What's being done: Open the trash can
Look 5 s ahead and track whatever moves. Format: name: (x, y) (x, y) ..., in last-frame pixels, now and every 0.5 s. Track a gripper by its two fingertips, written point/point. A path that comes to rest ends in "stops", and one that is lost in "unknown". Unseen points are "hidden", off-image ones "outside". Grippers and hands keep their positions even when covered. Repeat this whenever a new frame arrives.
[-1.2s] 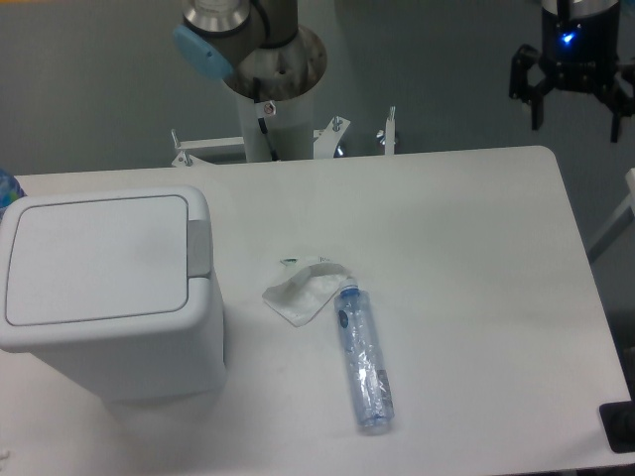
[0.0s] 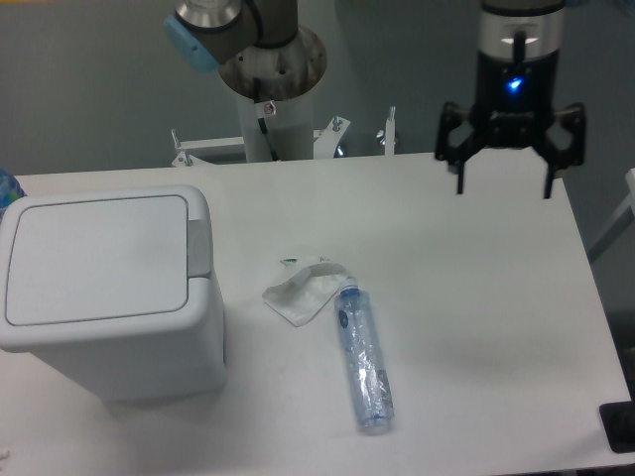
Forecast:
white trash can lid: (98, 259) (98, 259) (98, 259) (98, 259) (98, 259) (98, 259) (98, 259) (98, 259) (98, 259) (57, 241) (19, 235)
gripper: (544, 194)/(464, 190) (431, 233)/(355, 234) (355, 249)/(282, 246) (320, 256)/(247, 251) (301, 258)/(228, 253) (280, 264)/(208, 256) (277, 264)/(205, 257) (276, 265)/(205, 257) (272, 266)/(201, 258) stops

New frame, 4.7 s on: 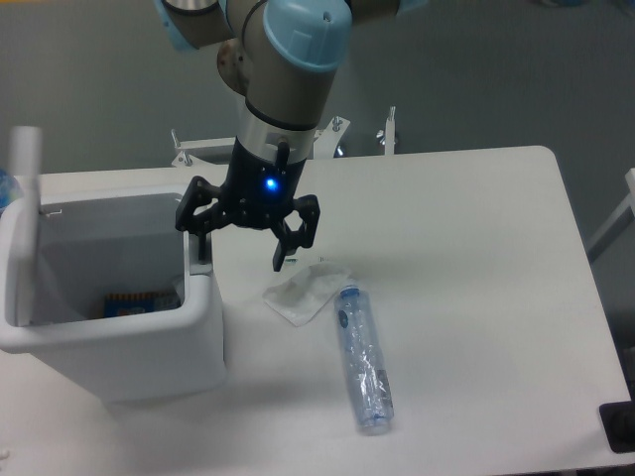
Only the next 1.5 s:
white trash can lid: (24, 226) (15, 242) stops
gripper: (273, 267)/(202, 258) (282, 265)/(206, 255) (370, 247)/(287, 245) (485, 226)/(401, 230)

